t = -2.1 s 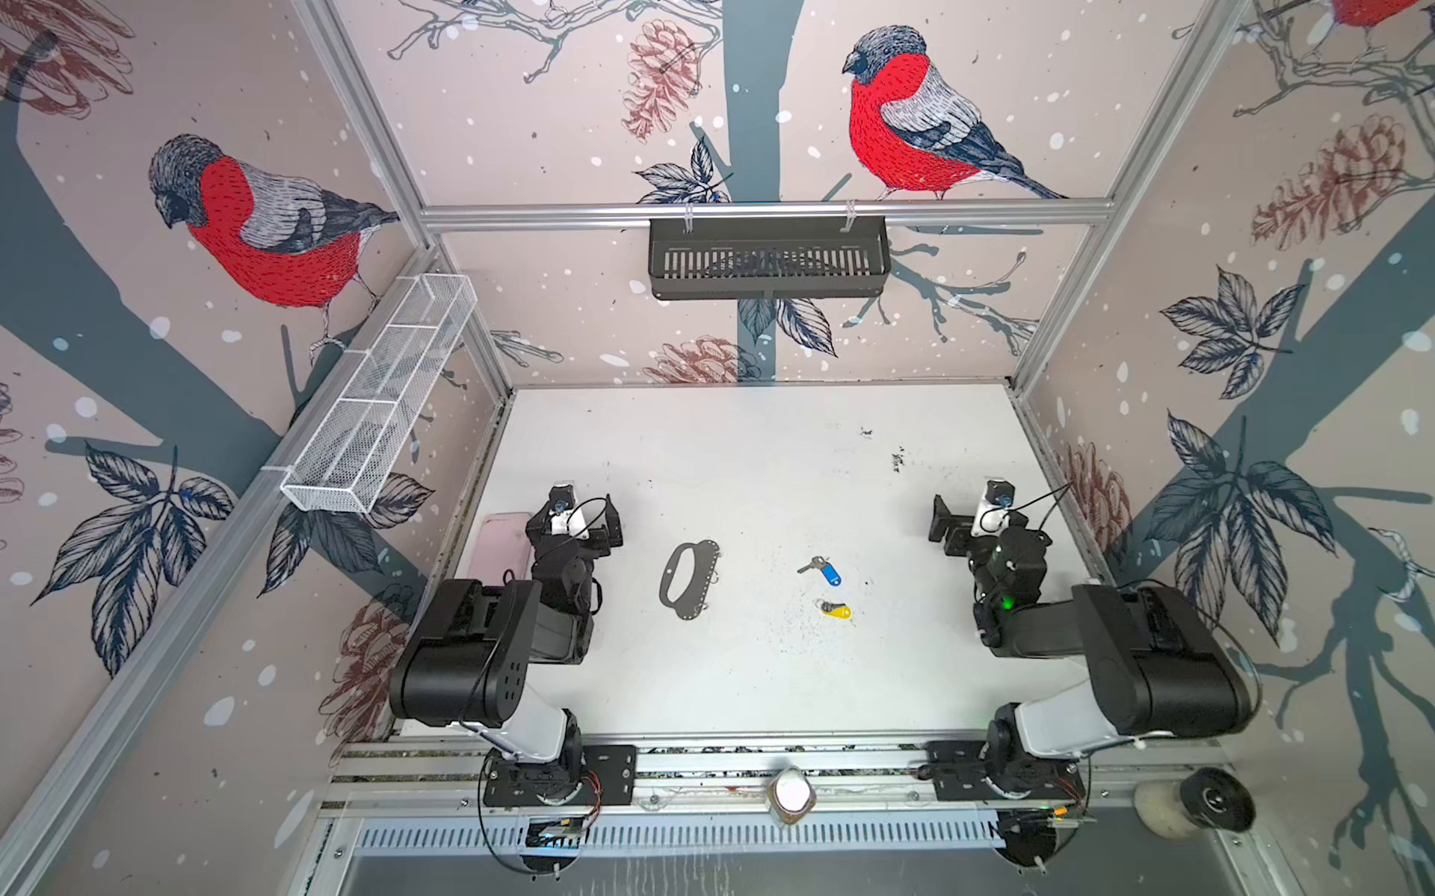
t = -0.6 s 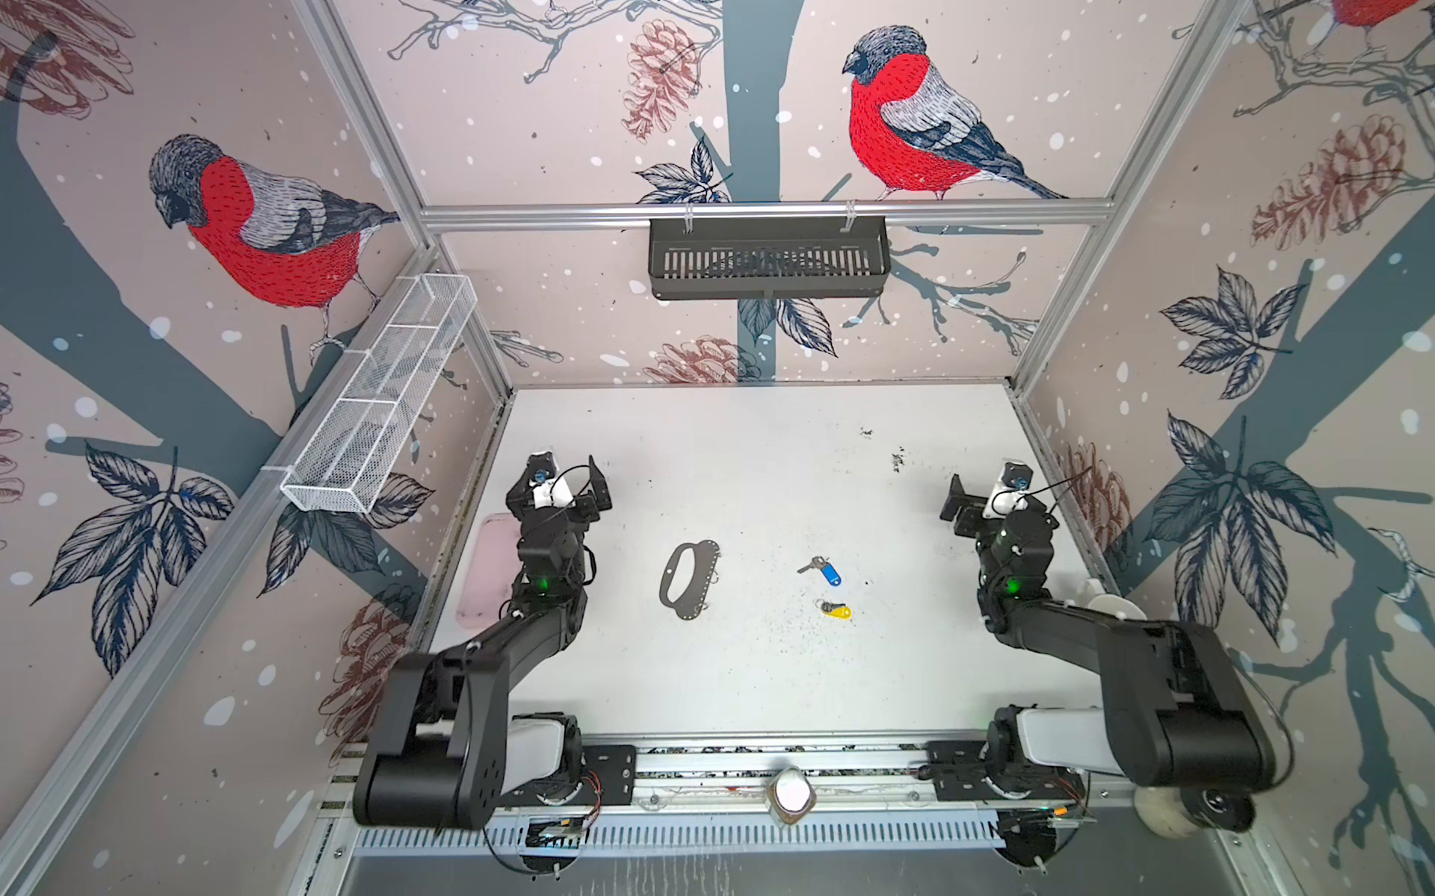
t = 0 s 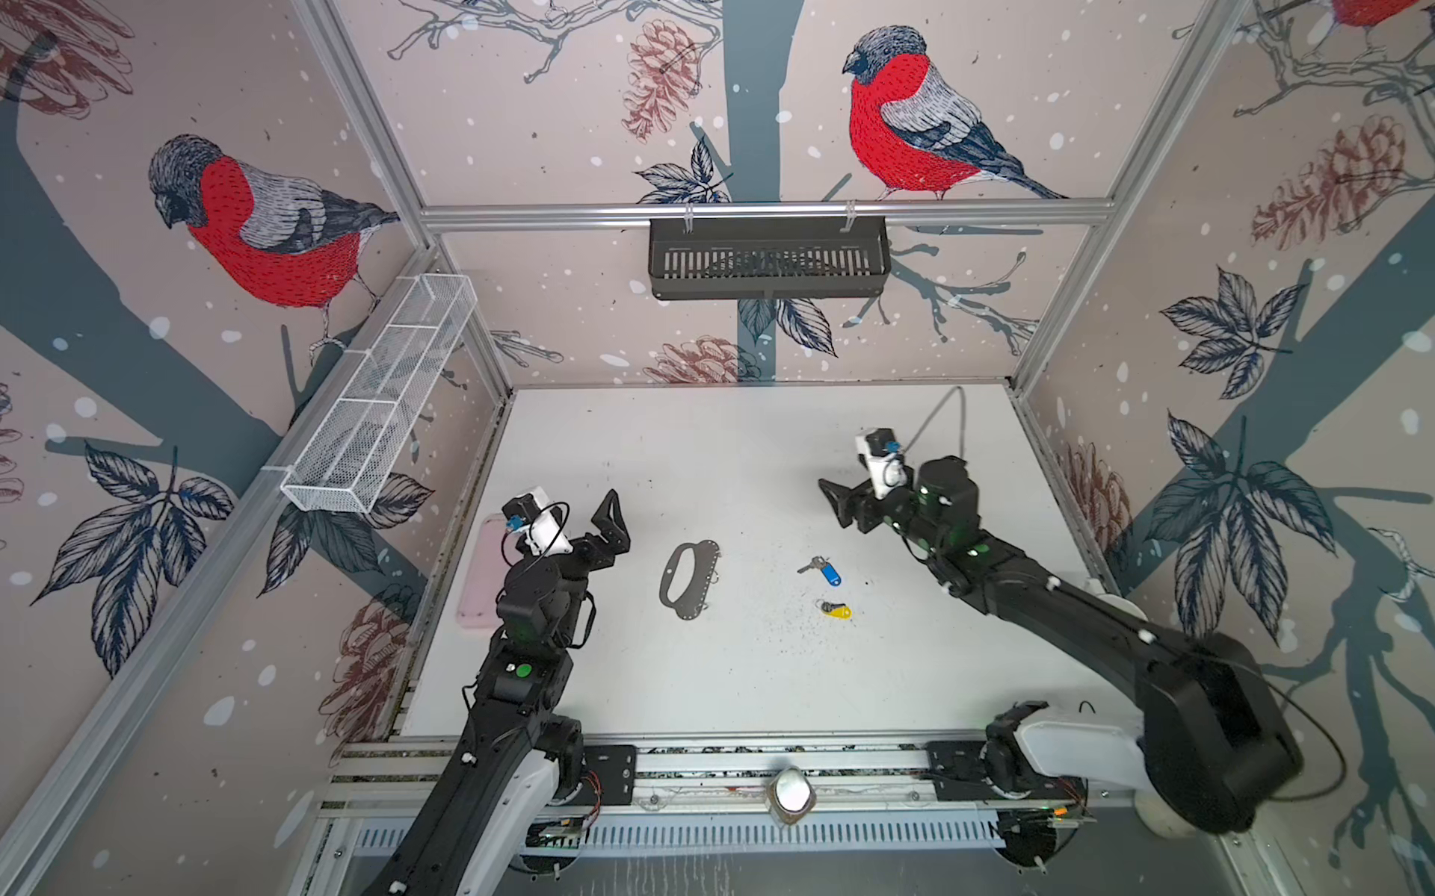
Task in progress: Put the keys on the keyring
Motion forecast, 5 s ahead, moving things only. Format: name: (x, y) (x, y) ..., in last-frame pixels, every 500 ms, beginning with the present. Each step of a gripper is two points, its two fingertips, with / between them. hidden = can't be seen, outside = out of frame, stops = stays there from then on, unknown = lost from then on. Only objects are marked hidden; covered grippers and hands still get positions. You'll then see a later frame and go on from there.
metal keyring plate: (691, 578) (691, 578) (691, 578) (691, 578) (691, 578) (691, 578) (691, 573) (693, 562) (727, 546) (754, 519) (771, 518)
robot's left gripper: (561, 509)/(613, 494) (581, 512)/(629, 495) (572, 495)/(622, 480) (575, 512)/(621, 495) (578, 514)/(624, 497) (579, 514)/(624, 497) (579, 514)/(624, 497) (582, 516)/(627, 500) (589, 515)/(630, 503) (625, 496)/(670, 498) (717, 472)/(762, 517)
robot's right gripper: (815, 486)/(851, 461) (734, 569)/(753, 530) (748, 591)/(762, 558) (715, 614)/(723, 590) (702, 620)/(708, 600) (700, 615)/(704, 600) (700, 608)/(702, 603) (707, 586)/(707, 585) (719, 520)/(719, 519) (748, 488)/(749, 488) (787, 489)/(787, 488)

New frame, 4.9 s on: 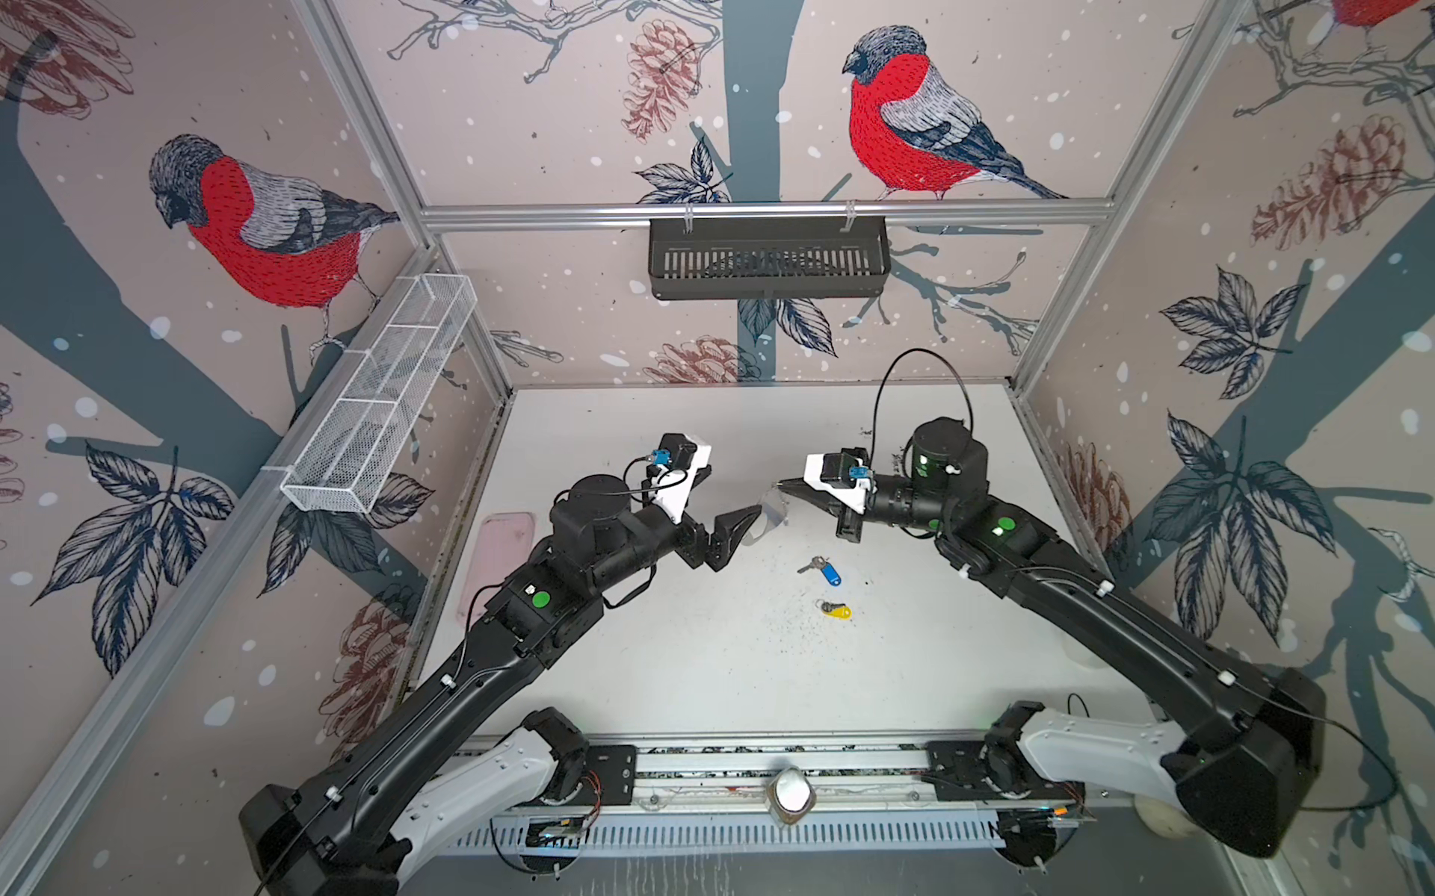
metal keyring plate: (767, 515) (787, 529) (798, 549) (805, 551) (803, 551) (798, 553) (798, 553) (799, 556) (800, 551) (790, 550) (768, 553)
robot's left gripper: (712, 469)/(759, 508) (723, 489)/(758, 538) (765, 499)/(781, 535) (784, 510)/(794, 537) (793, 515)/(799, 532) (797, 514)/(801, 525) (801, 518)/(803, 522) (798, 522)/(798, 522) (796, 519)/(796, 520) (789, 519)/(789, 520) (762, 523)/(762, 523)
robot's right gripper: (781, 487)/(781, 486) (796, 501)/(796, 500) (803, 519)/(803, 518) (804, 519)/(803, 519) (803, 520)/(803, 519) (803, 521)/(803, 521) (804, 523)/(803, 522) (803, 526)/(801, 519) (823, 523)/(819, 497) (809, 520)/(813, 498) (820, 553)/(832, 544)

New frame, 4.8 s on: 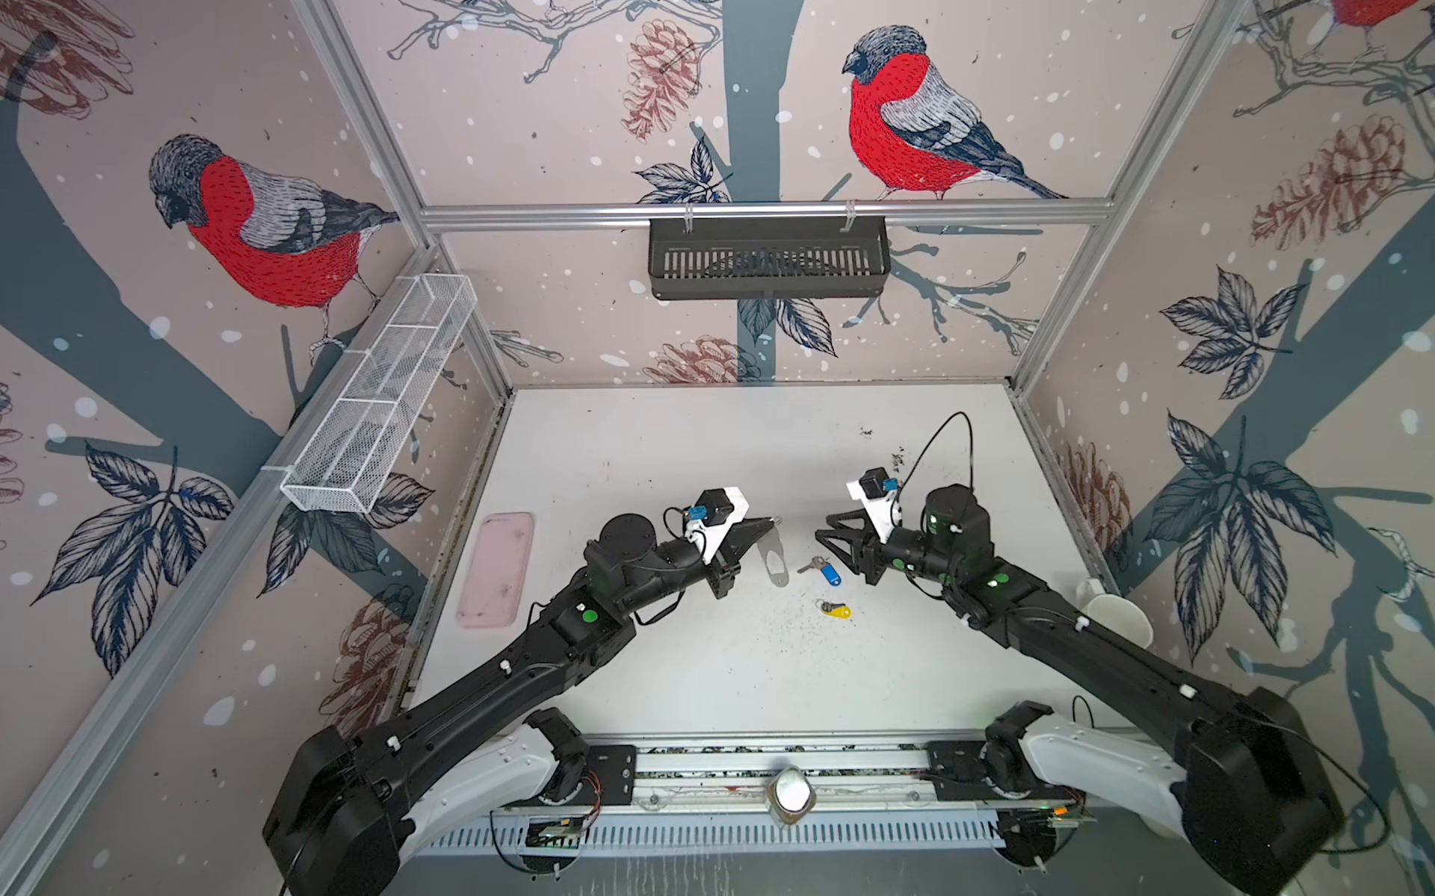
key with yellow tag: (834, 609) (834, 609) (834, 609) hidden hidden hidden hidden hidden (816, 558) (811, 543) (805, 532)
robot's right gripper: (817, 536)/(828, 523) (821, 576)/(835, 568) (817, 592)/(832, 584) (819, 603)/(833, 596) (818, 608)/(829, 601) (818, 606)/(826, 601) (819, 604)/(822, 603) (819, 591)/(819, 591) (817, 549)/(818, 549) (821, 517)/(822, 516) (805, 525)/(806, 525)

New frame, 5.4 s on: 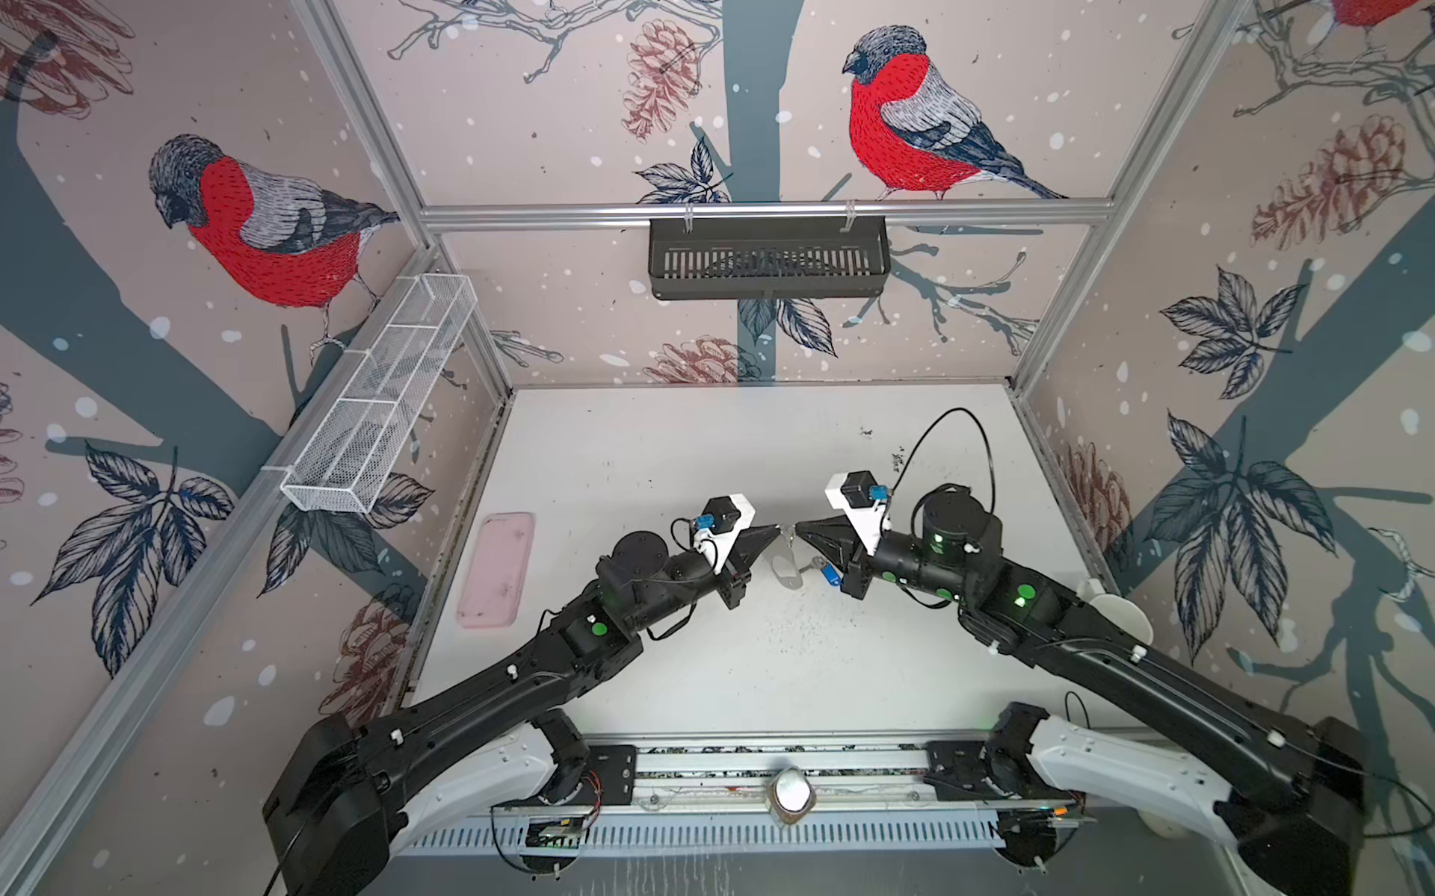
metal keyring plate: (783, 560) (783, 562) (783, 563) (782, 563) (777, 545) (777, 543) (778, 551) (751, 547) (765, 552) (780, 558) (778, 558)

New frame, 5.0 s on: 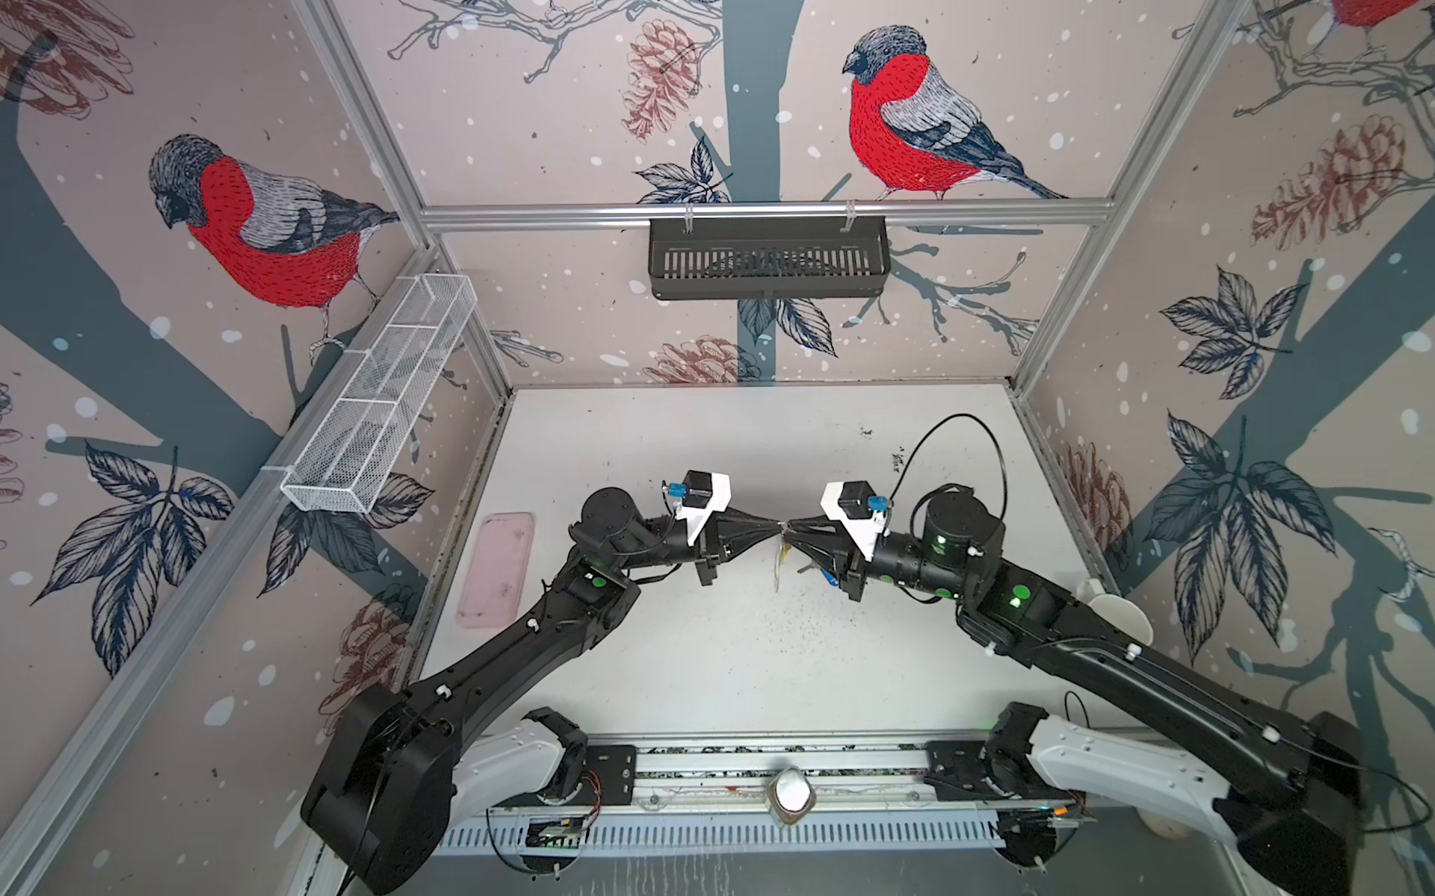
metal keyring plate: (778, 558) (778, 564) (774, 567) (773, 570) (761, 574) (764, 578) (768, 579) (760, 578) (742, 574) (748, 573) (759, 577)
key with yellow tag: (783, 549) (785, 551) (780, 553) (779, 553) (774, 539) (777, 553) (778, 564) (774, 566) (766, 573) (771, 573) (777, 569)
robot's right gripper: (786, 536)/(790, 526) (784, 533)/(785, 529) (782, 536)/(785, 526) (781, 541)/(785, 529) (771, 552)/(774, 542) (774, 557)/(780, 535) (782, 549)/(788, 533) (775, 548)/(777, 540) (765, 553)/(767, 546) (762, 564)/(767, 542) (782, 557)/(792, 530)

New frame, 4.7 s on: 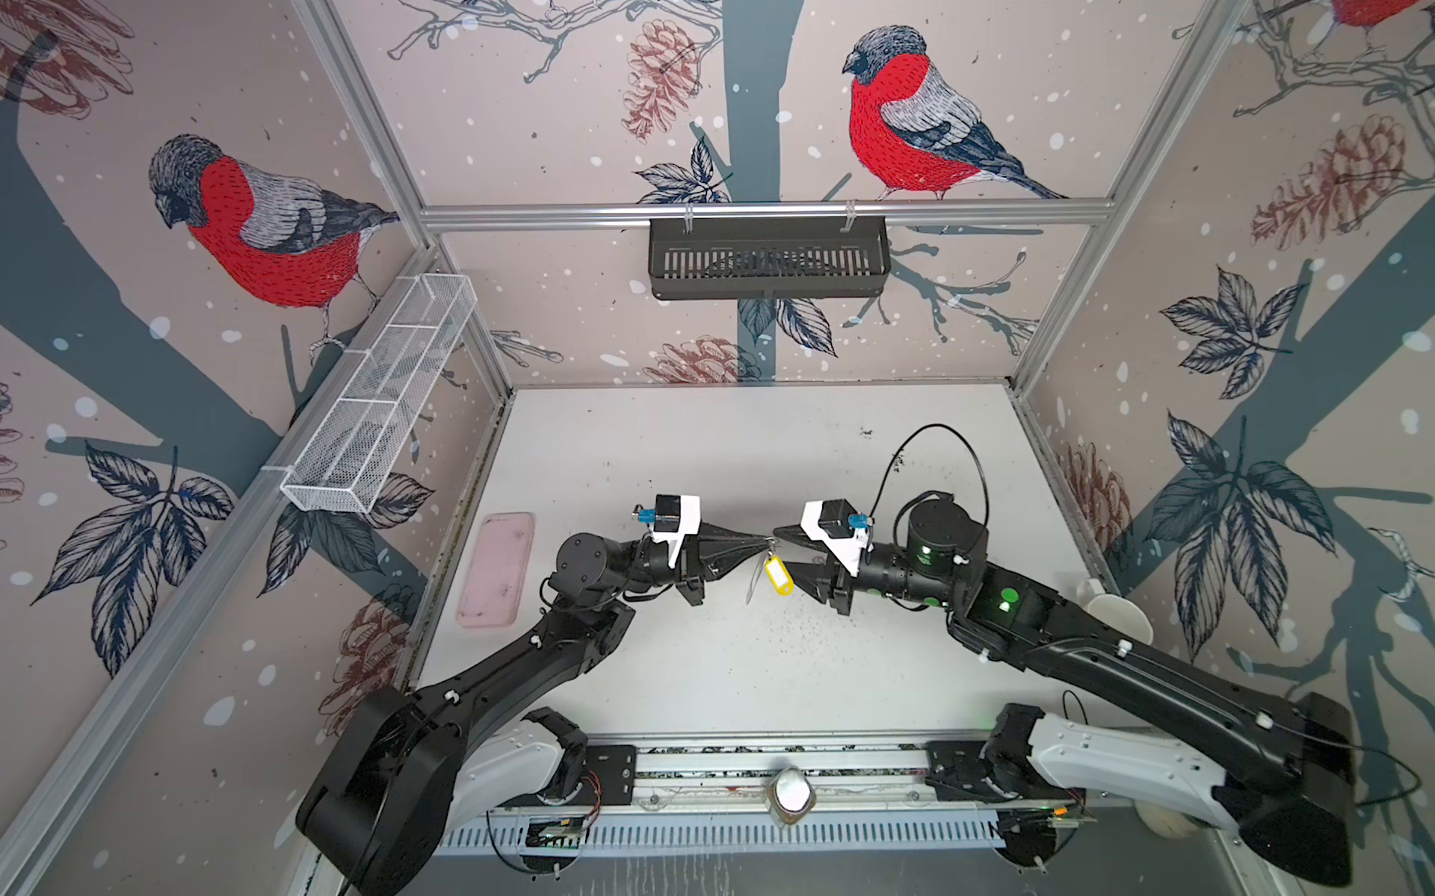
metal keyring plate: (758, 573) (760, 580) (764, 580) (765, 580) (765, 580) (758, 574) (749, 569) (750, 546) (760, 534) (765, 544) (768, 557)
key with yellow tag: (778, 571) (776, 567) (772, 567) (773, 570) (775, 564) (773, 560) (771, 558) (768, 533) (769, 530) (774, 539) (780, 550)
robot's left gripper: (766, 541)/(766, 542) (766, 542)/(766, 543) (765, 543)/(765, 544) (764, 544)/(764, 544) (764, 544)/(764, 544) (764, 541)/(764, 541) (758, 531)/(760, 541) (732, 503)/(740, 515) (751, 499)/(759, 507) (746, 513)/(754, 523) (767, 521)/(775, 534)
robot's right gripper: (767, 562)/(776, 534) (789, 557)/(799, 531) (781, 546)/(786, 534) (773, 553)/(776, 543) (772, 550)/(774, 544) (769, 544)/(770, 541) (766, 537)/(766, 536) (767, 514)/(767, 513) (769, 507)/(769, 506) (774, 522)/(774, 521) (778, 541)/(778, 540)

